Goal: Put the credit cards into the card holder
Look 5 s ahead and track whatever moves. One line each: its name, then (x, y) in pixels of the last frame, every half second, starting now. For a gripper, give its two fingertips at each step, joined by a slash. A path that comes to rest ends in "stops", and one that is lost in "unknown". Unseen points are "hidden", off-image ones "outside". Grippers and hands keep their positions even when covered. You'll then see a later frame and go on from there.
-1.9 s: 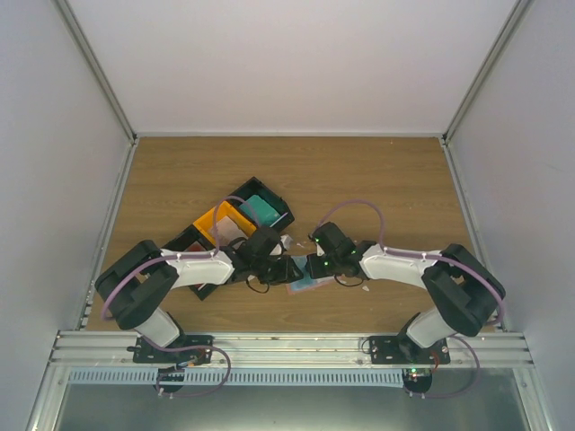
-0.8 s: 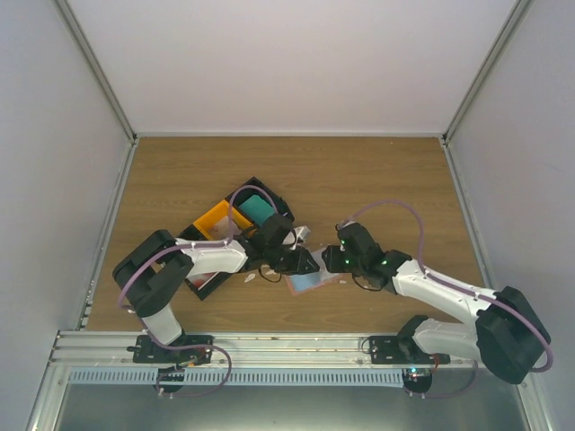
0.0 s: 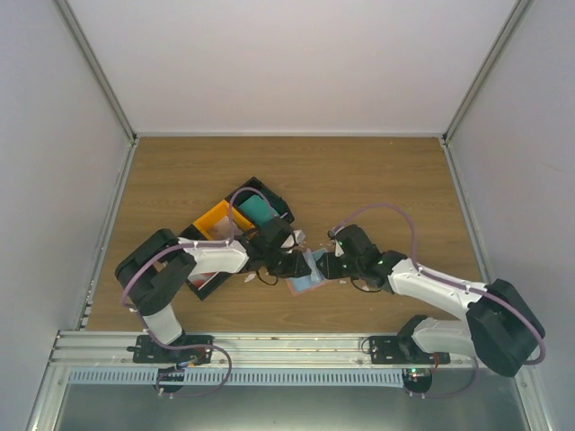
robot's left gripper: (305, 272)/(310, 272) (287, 264)/(296, 264) (271, 238)/(290, 239) (259, 204)/(278, 206) (268, 212)/(284, 215) (273, 218)/(288, 221) (275, 221)/(285, 223) stops
robot's right gripper: (317, 264)/(326, 263) (306, 273)/(313, 272) (311, 254)/(322, 253) (322, 246)/(334, 246) (319, 250)/(331, 250) (318, 250)/(330, 250) stops

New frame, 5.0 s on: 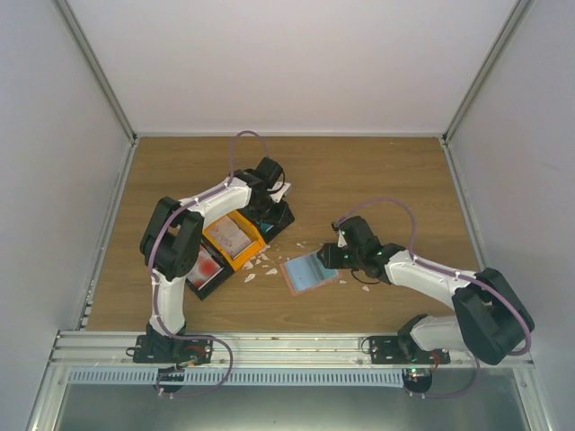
teal credit card: (262, 215) (263, 216) (264, 217) (266, 217) (269, 217) (270, 211) (256, 198) (242, 192) (246, 202) (274, 239) (289, 263)
robot's left gripper: (277, 222)/(287, 224) (278, 224)/(286, 226) (279, 223)/(286, 225) (280, 222)/(285, 223) (280, 218)/(281, 218) (273, 200)/(273, 200) (252, 193)/(253, 193) (238, 189)/(239, 189) (241, 195)/(241, 195) (266, 233)/(266, 233) (287, 262)/(287, 262)
robot's right gripper: (318, 254)/(330, 254) (318, 255)/(330, 255) (318, 255)/(330, 255) (318, 255)/(330, 255) (318, 255)/(330, 255) (322, 252)/(335, 251) (269, 275)/(280, 267) (241, 275)/(252, 266) (245, 256)/(256, 250) (305, 244)/(321, 241) (329, 266)/(345, 264)

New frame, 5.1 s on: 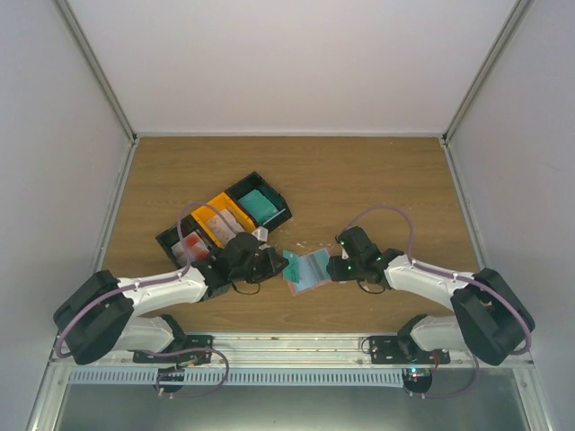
robot's left gripper: (287, 262)/(287, 262) (285, 264)/(286, 264) (286, 263)/(286, 263) (292, 260)/(292, 260) (296, 262)/(297, 262) stops
robot's right gripper: (328, 269)/(342, 267) (320, 280)/(331, 280) (322, 277)/(336, 276) (322, 278)/(334, 278) (321, 280)/(333, 280) (322, 282)/(336, 282) (325, 284)/(336, 285) (324, 283)/(334, 284) (322, 277)/(338, 278) stops

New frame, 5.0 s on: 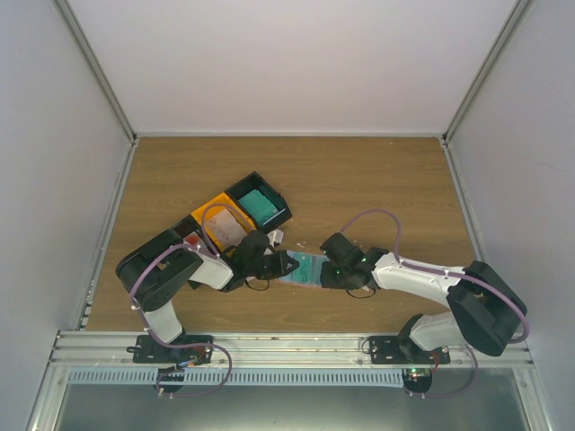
teal credit card: (301, 268) (305, 268) (309, 268) (312, 268) (313, 268) (314, 269) (316, 270) stops
robot's left gripper: (297, 265)/(298, 265) (298, 266)/(299, 266) (304, 267)/(306, 266) (302, 269)/(309, 268) (297, 270)/(311, 270) (297, 272)/(305, 272) (305, 275)/(312, 276) (309, 279)/(317, 280) (302, 277)/(313, 278) (274, 262)/(287, 261) (272, 270)/(285, 268)
robot's right gripper: (321, 278)/(335, 280) (321, 279)/(334, 280) (320, 278)/(332, 280) (324, 278)/(338, 279) (326, 280)/(337, 281) (324, 280)/(337, 281) (322, 280)/(335, 281) (328, 276)/(344, 278) (337, 267)/(349, 270) (335, 269)/(345, 271) (333, 272)/(341, 273)

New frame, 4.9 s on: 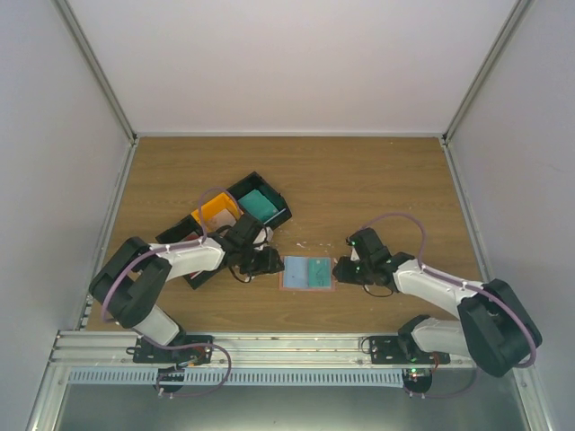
pink card holder: (307, 273) (307, 273) (306, 273) (313, 273) (319, 272) (320, 272) (319, 273) (317, 273) stops
robot's left gripper: (270, 270)/(284, 268) (279, 273)/(291, 270) (284, 275)/(295, 272) (297, 273)/(308, 271) (320, 275)/(332, 275) (321, 274)/(329, 274) (314, 272)/(326, 273) (298, 274)/(314, 274) (304, 274)/(316, 273) stops
robot's right gripper: (334, 272)/(342, 273) (334, 272)/(337, 273) (334, 272)/(337, 273) (334, 273)/(336, 273) (333, 270)/(342, 272) (331, 268)/(338, 269) (327, 276)/(332, 277) (326, 276)/(330, 276) (324, 274)/(328, 275) stops

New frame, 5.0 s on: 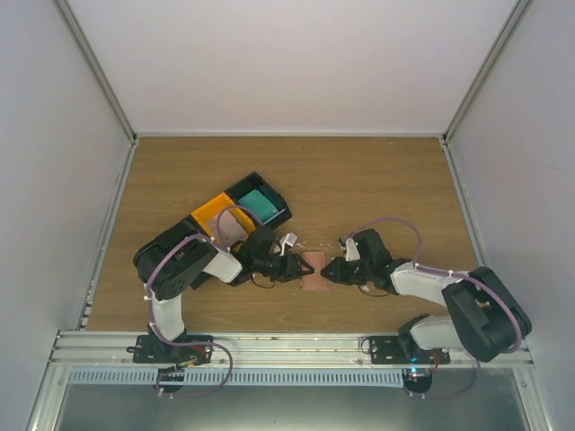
pink card holder: (314, 271) (318, 270) (318, 253) (311, 242) (308, 247) (306, 256) (306, 263) (306, 265) (308, 268) (311, 273) (314, 276)
robot's left gripper: (308, 275)/(314, 272) (313, 274)/(315, 273) (312, 254)/(314, 254) (306, 243)/(308, 242) (303, 247)/(305, 247) (299, 263)/(301, 263) (301, 265)/(303, 265) (301, 266)/(303, 265) (301, 268)/(303, 267) (298, 279)/(304, 278) (302, 280)/(307, 279)
robot's right gripper: (322, 273)/(325, 274) (325, 272)/(332, 273) (333, 253)/(345, 253) (325, 251)/(337, 247) (333, 236)/(347, 236) (328, 253)/(339, 254) (327, 271)/(332, 272) (326, 270)/(330, 271) (328, 270)/(329, 270) (328, 267)/(328, 267) (320, 271)/(321, 271)

